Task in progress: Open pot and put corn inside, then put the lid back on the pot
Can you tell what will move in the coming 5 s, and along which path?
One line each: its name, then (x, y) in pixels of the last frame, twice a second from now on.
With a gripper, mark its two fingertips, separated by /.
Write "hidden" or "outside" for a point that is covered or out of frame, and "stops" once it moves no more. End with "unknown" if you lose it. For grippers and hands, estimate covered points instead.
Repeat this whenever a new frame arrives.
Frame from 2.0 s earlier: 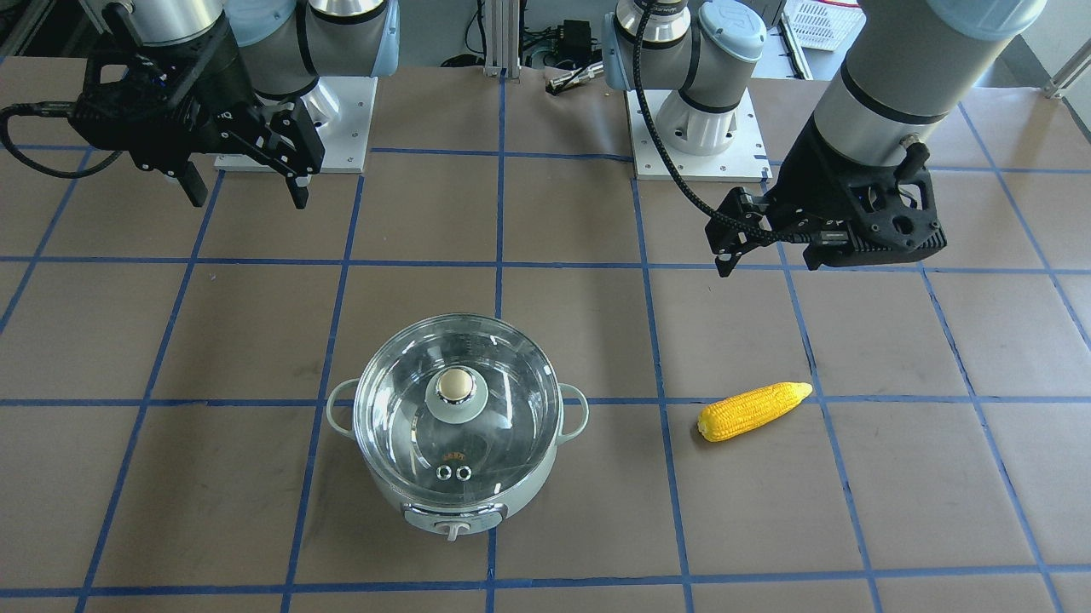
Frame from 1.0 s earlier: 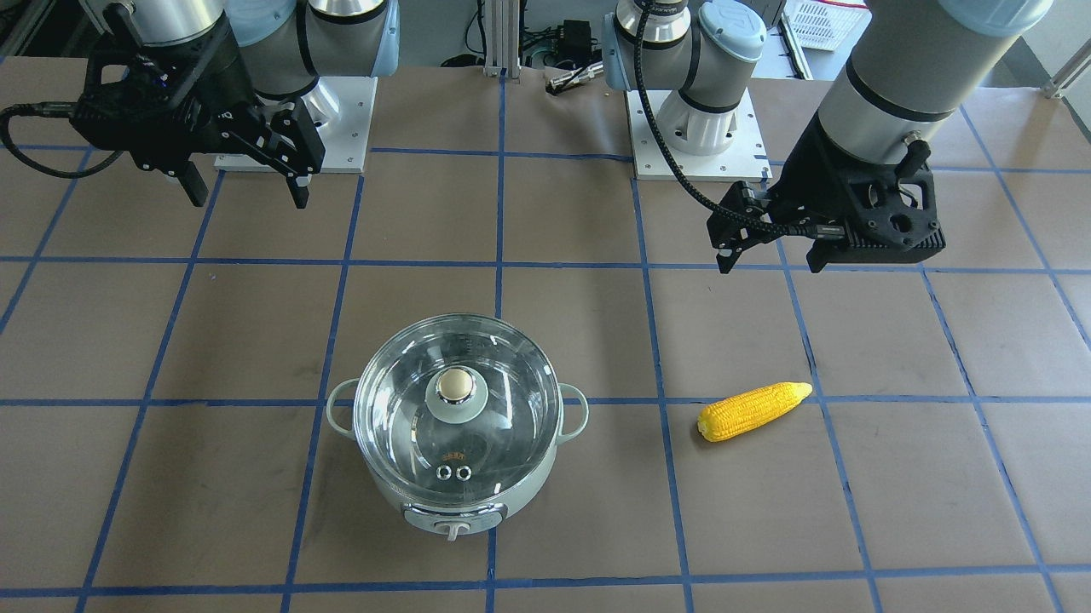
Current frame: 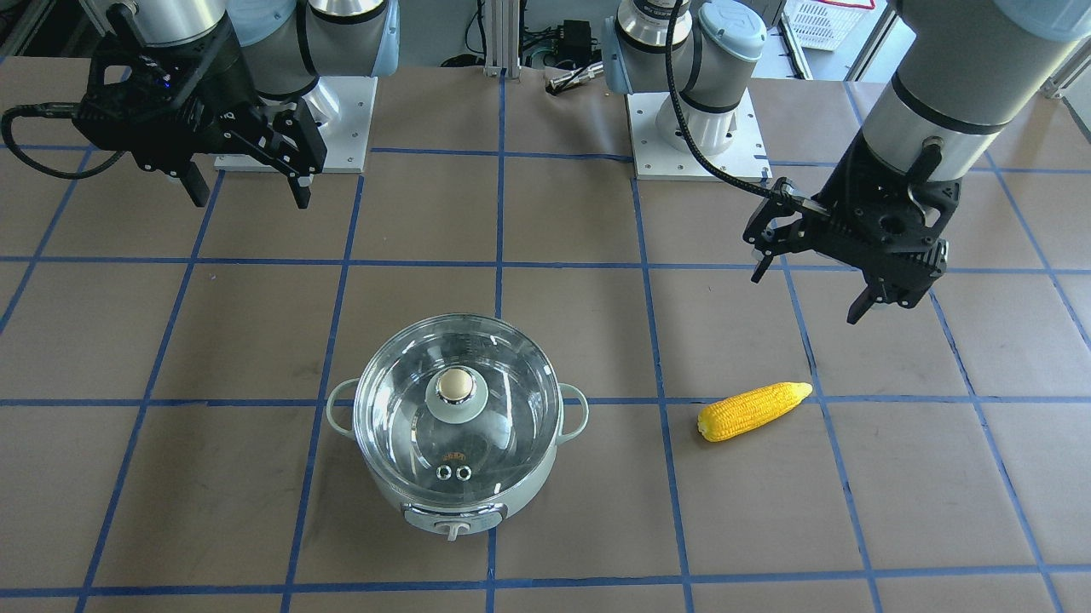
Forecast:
glass pot lid: (457, 404) (457, 404) (457, 404) (457, 404) (457, 404) (457, 404) (457, 404) (457, 404) (458, 405) (394, 354) (323, 296)
robot's left gripper: (846, 314)/(758, 279) (861, 372)/(785, 320) (829, 418)/(765, 364) (805, 421)/(751, 370) (806, 420)/(757, 368) (797, 425)/(751, 374) (788, 429)/(745, 379) (775, 426)/(734, 378) (768, 428)/(731, 383) (759, 424)/(739, 401) (764, 425)/(748, 409)
robot's right gripper: (305, 209)/(211, 206) (299, 208)/(205, 207) (300, 206)/(207, 205) (291, 208)/(197, 206) (351, 303)/(257, 303) (499, 396)/(418, 394) (493, 397)/(417, 393) (486, 400)/(423, 395) (479, 401)/(438, 399) (441, 366)/(398, 363) (315, 250)/(267, 247)

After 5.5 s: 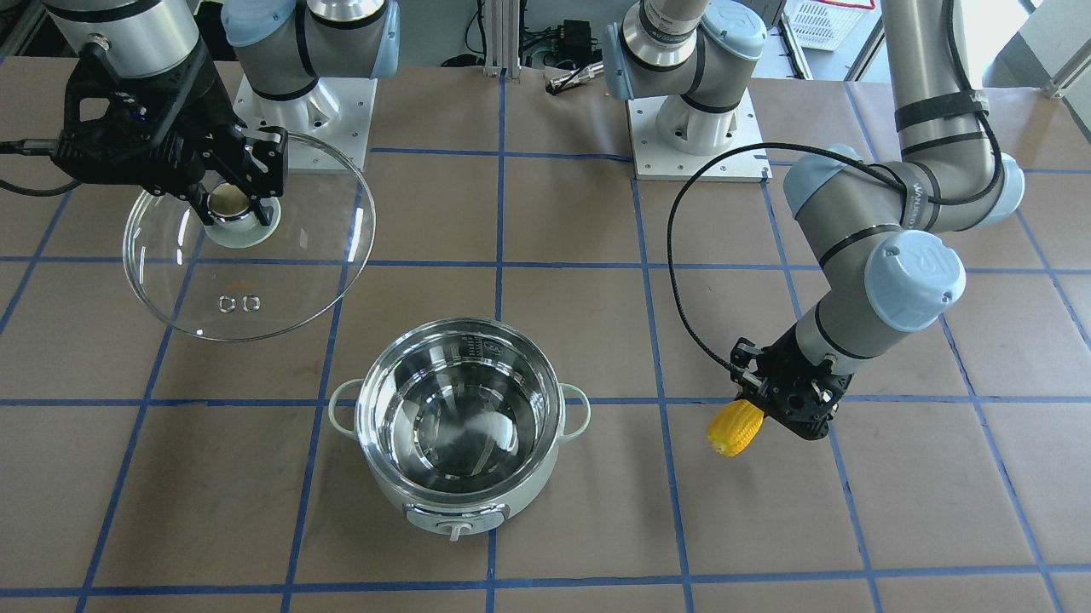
yellow corn cob: (753, 412) (683, 411) (612, 410) (543, 409) (498, 414) (468, 418) (465, 421) (461, 423) (462, 427) stops
robot's left gripper: (760, 414)/(740, 400) (714, 395)/(691, 384) (643, 377)/(615, 372) (556, 397)/(527, 396) (496, 407)/(468, 408) (484, 409)/(457, 409) (478, 416)/(451, 417) (475, 419)/(449, 419) (482, 426)/(442, 426) (492, 422)/(433, 421) (500, 406)/(428, 404)

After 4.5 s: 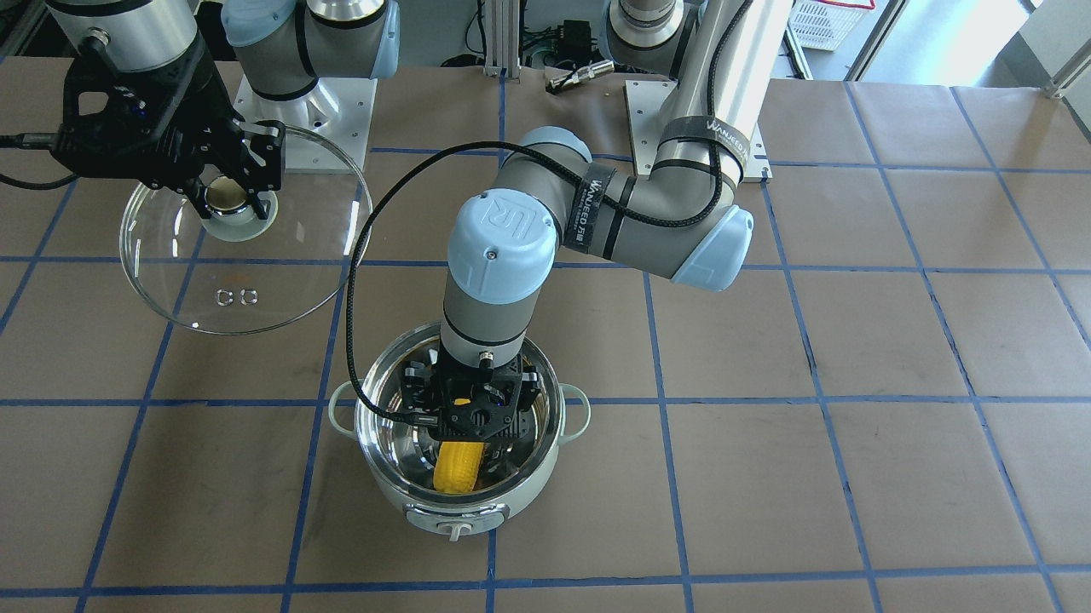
glass pot lid: (245, 230) (247, 235) (272, 262) (353, 347) (406, 385) (434, 395) (459, 404) stops
robot's left gripper: (493, 421)/(432, 420) (503, 404)/(427, 401) (527, 381)/(441, 374) (668, 376)/(581, 374) (788, 281)/(700, 284) (806, 254)/(718, 258) (800, 257)/(714, 260) (791, 260)/(706, 263) stops
robot's right gripper: (265, 215)/(215, 213) (268, 214)/(219, 213) (274, 241)/(224, 239) (368, 329)/(321, 326) (467, 397)/(424, 394) (480, 403)/(438, 400) stops

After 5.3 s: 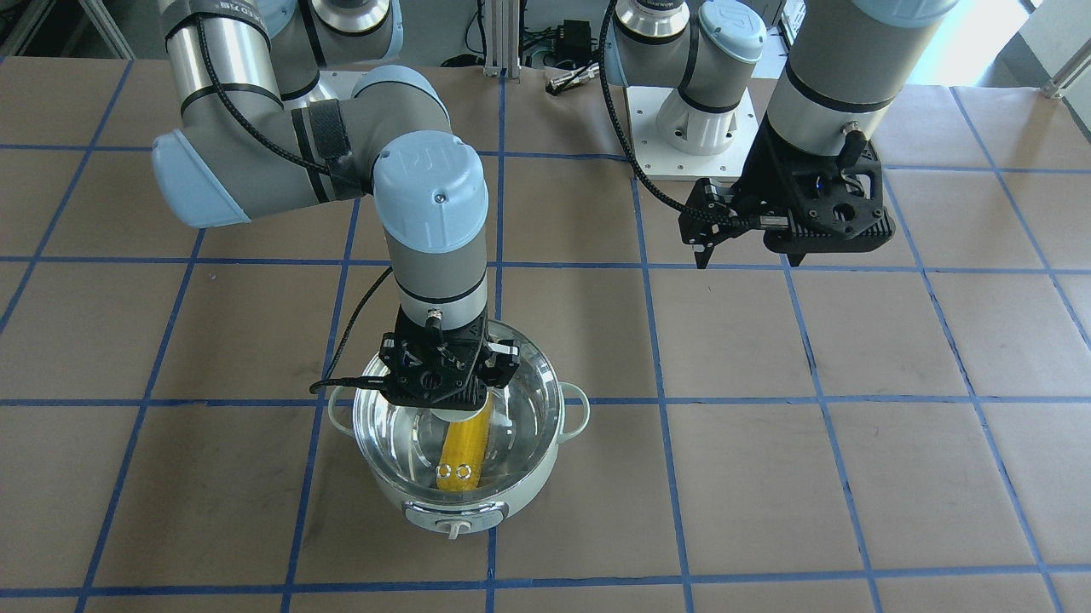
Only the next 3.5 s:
robot's right gripper: (477, 400)/(437, 397) (477, 400)/(437, 396) (485, 398)/(429, 395) (483, 377)/(402, 373) (369, 273)/(278, 271) (328, 218)/(237, 216) stops

